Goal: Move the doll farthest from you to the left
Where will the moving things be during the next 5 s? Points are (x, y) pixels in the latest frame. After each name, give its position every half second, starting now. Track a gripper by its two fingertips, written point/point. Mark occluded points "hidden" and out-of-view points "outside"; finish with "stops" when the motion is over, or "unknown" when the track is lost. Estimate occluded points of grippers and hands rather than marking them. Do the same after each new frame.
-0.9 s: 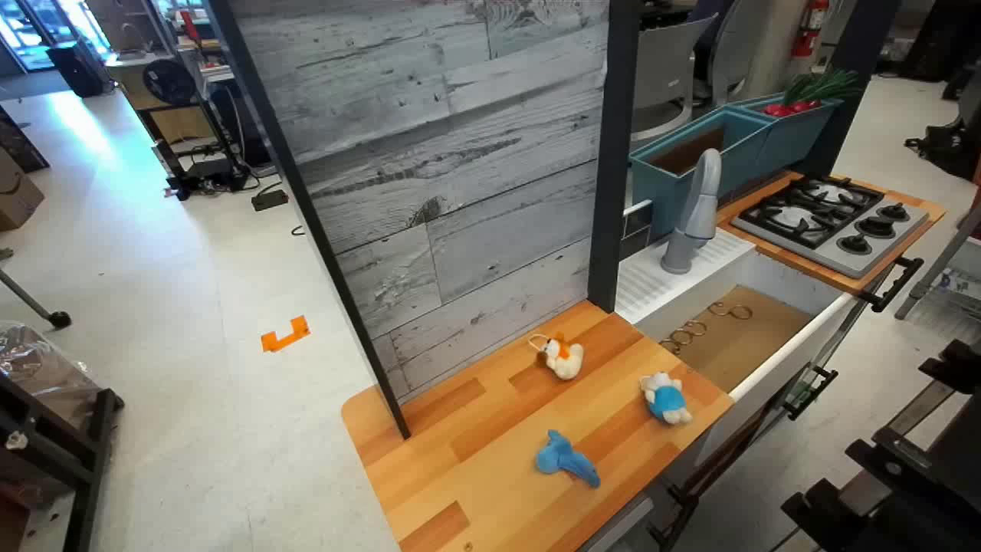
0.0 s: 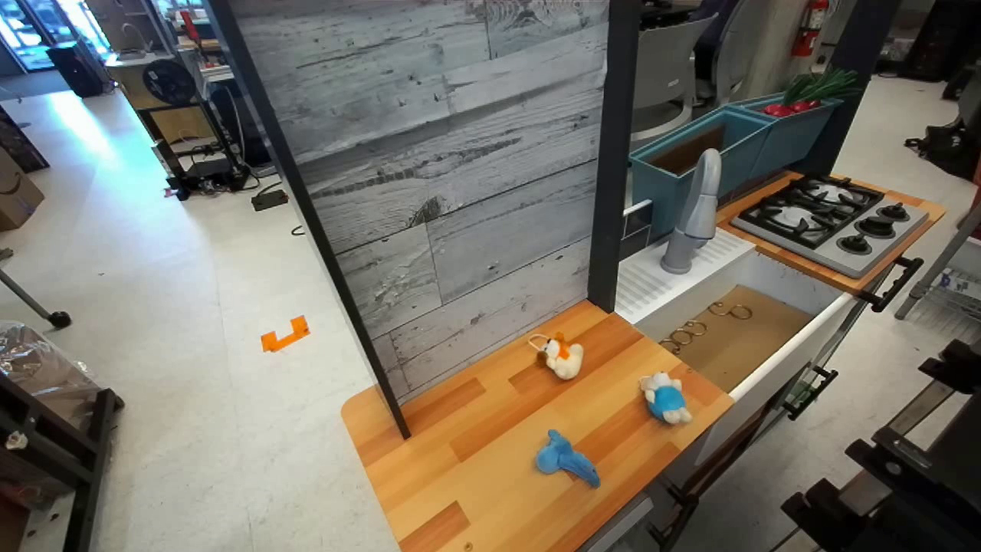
white and orange plush doll: (563, 357) (563, 357) (563, 357) (563, 357) (563, 357) (563, 357) (563, 357) (563, 357) (563, 357) (535, 363) (502, 369)
gripper: outside outside outside (722, 103)/(648, 115) (651, 219)/(579, 243) (635, 268)/(571, 297) (620, 299)/(561, 329) (615, 322)/(561, 353) (595, 346)/(543, 377) (583, 365)/(552, 385) (550, 379)/(539, 387)

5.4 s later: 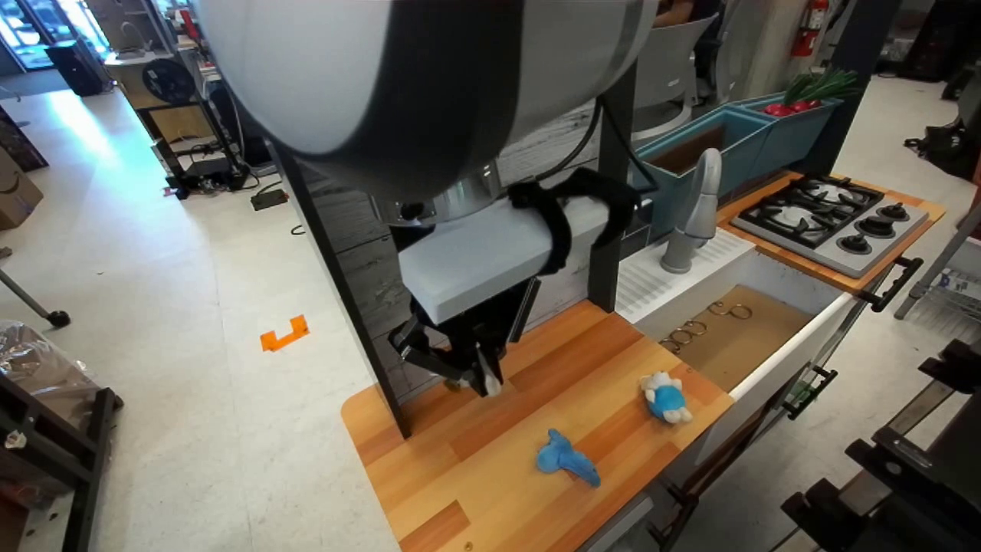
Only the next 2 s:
white and orange plush doll: (477, 374) (499, 383) (521, 393) (511, 406) (508, 413)
gripper: (494, 378)/(484, 385) (511, 372)/(501, 378) (537, 396)/(528, 403) (527, 412)/(519, 418) (521, 402)/(493, 424)

